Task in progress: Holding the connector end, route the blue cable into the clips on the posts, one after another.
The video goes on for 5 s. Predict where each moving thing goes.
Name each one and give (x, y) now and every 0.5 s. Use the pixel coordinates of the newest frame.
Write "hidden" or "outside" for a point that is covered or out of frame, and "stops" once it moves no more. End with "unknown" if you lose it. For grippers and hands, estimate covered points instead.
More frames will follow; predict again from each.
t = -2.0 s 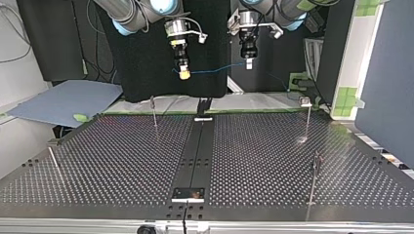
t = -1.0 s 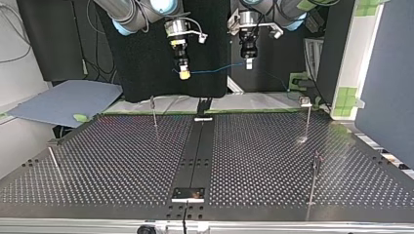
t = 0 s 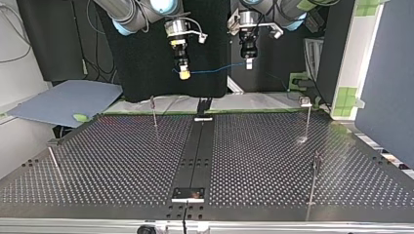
blue cable: (234, 65) (234, 65) (234, 65) (234, 65) (234, 65) (234, 65) (235, 64) (239, 60) (239, 59) (245, 68) (250, 76)
robot's left gripper: (249, 67) (249, 67) (249, 67) (249, 67) (249, 67) (249, 67) (249, 67) (250, 62) (249, 61) (263, 64) (270, 78)
robot's right gripper: (185, 74) (185, 74) (185, 74) (185, 74) (185, 74) (185, 74) (185, 74) (192, 73) (191, 67) (192, 75) (195, 85)

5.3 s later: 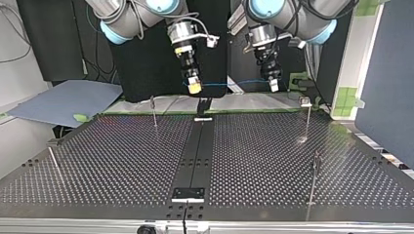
blue cable: (254, 81) (265, 94) (278, 101) (288, 112) (296, 119) (304, 126) (306, 131) (304, 133) (307, 136) (308, 140) (309, 144)
robot's left gripper: (275, 89) (289, 103) (307, 108) (312, 120) (324, 129) (341, 139) (341, 157) (334, 164) (342, 170) (341, 181) (346, 194)
robot's right gripper: (196, 88) (204, 97) (210, 109) (221, 121) (235, 124) (241, 134) (244, 144) (240, 146) (240, 149) (240, 158) (235, 166)

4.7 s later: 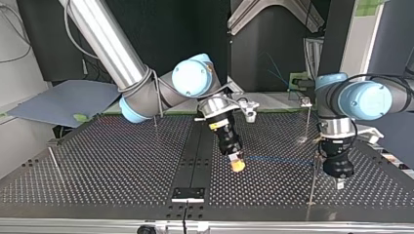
robot's left gripper: (340, 187) (348, 197) (344, 196) (339, 193) (345, 189) (341, 180) (336, 160) (334, 148) (328, 143) (318, 140) (314, 139)
robot's right gripper: (239, 162) (233, 169) (230, 176) (229, 176) (227, 177) (225, 177) (226, 177) (227, 175) stops

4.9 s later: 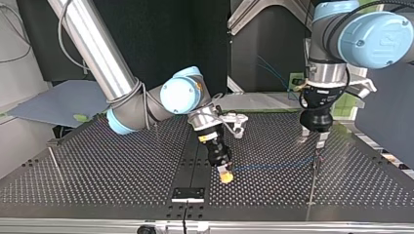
blue cable: (304, 139) (304, 139) (304, 139) (304, 139) (304, 139) (304, 139) (304, 139) (304, 139) (303, 140) (298, 139) (294, 138)
robot's left gripper: (314, 139) (313, 143) (298, 144) (294, 154) (297, 174) (298, 182) (297, 179) (296, 179) (295, 177) (275, 164) (262, 152)
robot's right gripper: (227, 173) (227, 172) (226, 172) (227, 172) (227, 172) (227, 172) (227, 172) (227, 171) (227, 172) (220, 163) (212, 149)

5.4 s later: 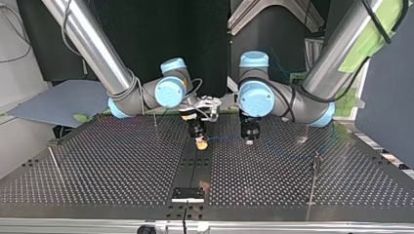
blue cable: (290, 136) (286, 134) (282, 132) (277, 130) (272, 128) (267, 126) (263, 124) (261, 124) (257, 123) (252, 123) (249, 122)
robot's left gripper: (249, 142) (241, 127) (232, 119) (218, 108) (208, 98) (196, 87) (190, 79) (193, 78) (185, 80) (177, 84) (172, 86)
robot's right gripper: (203, 140) (199, 126) (194, 115) (188, 105) (181, 96) (174, 87) (165, 78) (157, 77) (148, 80) (140, 82) (136, 80)

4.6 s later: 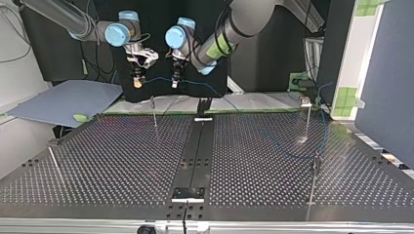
robot's left gripper: (174, 86) (170, 87) (164, 89) (162, 93) (162, 94) (163, 97) (160, 95) (160, 100) (162, 102) stops
robot's right gripper: (140, 82) (132, 80) (123, 83) (128, 83) (126, 89) (124, 94) (122, 96) (121, 100) (121, 103) (122, 104) (125, 104)

